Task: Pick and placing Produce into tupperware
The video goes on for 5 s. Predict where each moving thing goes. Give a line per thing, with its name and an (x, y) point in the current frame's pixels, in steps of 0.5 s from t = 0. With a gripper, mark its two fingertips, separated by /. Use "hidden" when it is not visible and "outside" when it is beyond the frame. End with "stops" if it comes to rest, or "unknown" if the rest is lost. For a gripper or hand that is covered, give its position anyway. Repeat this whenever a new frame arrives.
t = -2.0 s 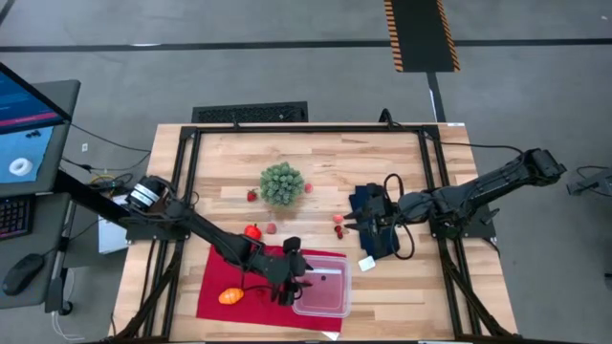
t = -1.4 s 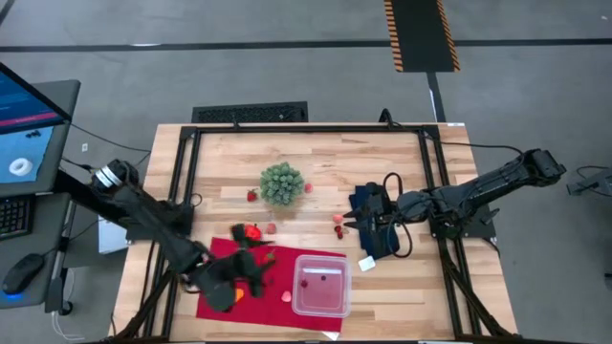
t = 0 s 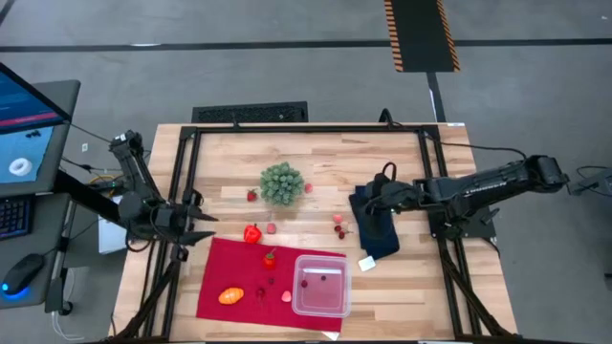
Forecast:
dark red cherry: (340, 235) (340, 235) (340, 235) (340, 235) (340, 235) (339, 235) (329, 232) (323, 249) (322, 283) stops
robot's right gripper: (352, 210)/(354, 203) (353, 226)/(354, 220) (350, 233)/(352, 227) (349, 235)/(350, 229) (349, 235)/(350, 230) (347, 236)/(347, 235) (338, 231)/(338, 231) (332, 249)/(332, 249) (332, 279)/(332, 279) (331, 278)/(331, 278) (330, 278)/(330, 274)

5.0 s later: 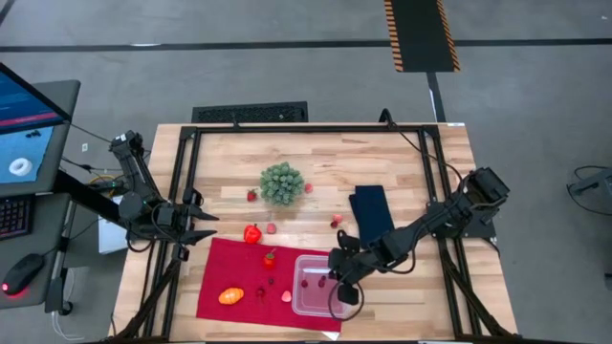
robot's right gripper: (330, 278)/(330, 274) (322, 268)/(322, 264) (335, 232)/(336, 229) (340, 230)/(341, 227) (342, 231)/(343, 228) (341, 231)/(342, 228) (340, 232)/(341, 229) (341, 230)/(341, 230) (339, 228)/(339, 228) (344, 229)/(345, 224) (344, 226)/(346, 217)

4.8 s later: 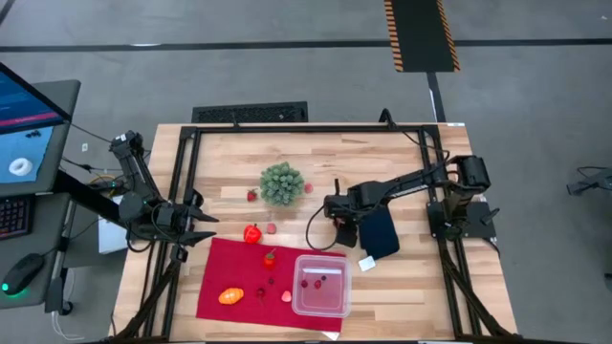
dark red cherry: (335, 223) (336, 223) (336, 223) (335, 220) (325, 226) (317, 250) (314, 269) (314, 278) (308, 283) (303, 289) (303, 289)
pink berry: (339, 219) (339, 218) (341, 216) hidden hidden (343, 195) stops
robot's right gripper: (344, 229)/(346, 219) (344, 228)/(346, 220) (346, 227)/(348, 222) (347, 225)/(347, 225) (336, 228)/(336, 228) (329, 248)/(329, 248) (329, 283)/(329, 283) (329, 281)/(329, 280) (327, 292)/(327, 290) (325, 296)/(325, 292) (312, 273)/(311, 268)

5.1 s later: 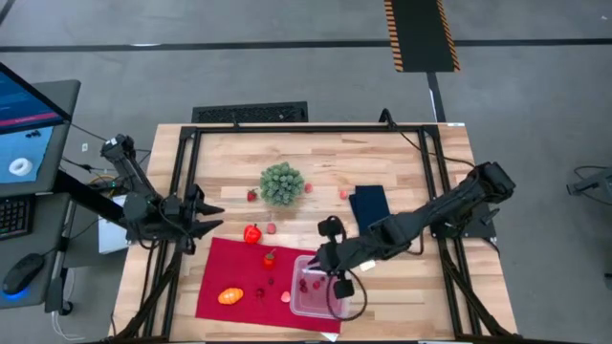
robot's left gripper: (224, 211)/(223, 221) (227, 209)/(226, 218) (231, 215)/(229, 225) (249, 220)/(250, 228) (265, 240)/(267, 248) (275, 247)/(278, 256) (271, 247)/(274, 255) (271, 246)/(275, 253) (273, 247)/(274, 250) (274, 245)/(274, 245) (284, 251)/(284, 251)
robot's right gripper: (310, 269)/(309, 263) (338, 241)/(337, 236) (379, 215)/(378, 210) (374, 222)/(372, 218) stops

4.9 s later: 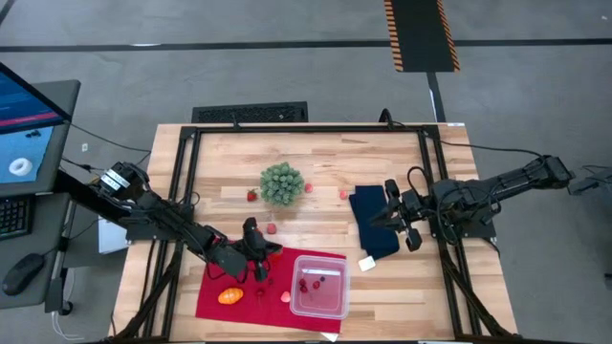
red strawberry with green top: (275, 251) (285, 259) (295, 269) (305, 283) (322, 292) (321, 294) (322, 292) (325, 289) (329, 287) stops
robot's left gripper: (282, 247)/(282, 247) (290, 258)/(290, 258) (295, 260)/(295, 260) (308, 278)/(308, 278) (327, 290)/(327, 290) (326, 292)/(326, 292) (327, 291)/(327, 291) (328, 288)/(328, 288) (329, 286)/(327, 291) (319, 284)/(318, 290) (287, 277)/(288, 283)

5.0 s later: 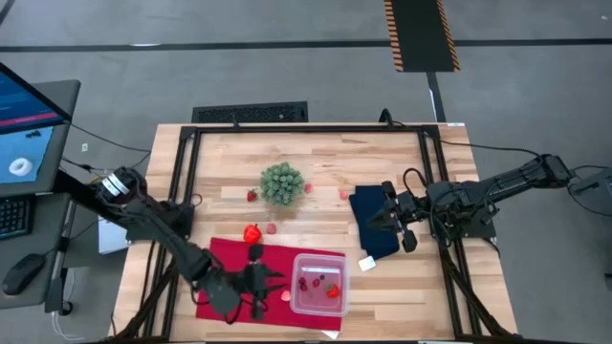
robot's left gripper: (287, 277)/(288, 283) (258, 293)/(257, 300) (251, 301)/(250, 307) (257, 309)/(255, 314) (261, 304)/(260, 306) (261, 305)/(260, 307) (260, 302)/(259, 304) (260, 302)/(259, 304) (261, 307)/(259, 308) (260, 310)/(259, 311) (261, 300)/(260, 302)

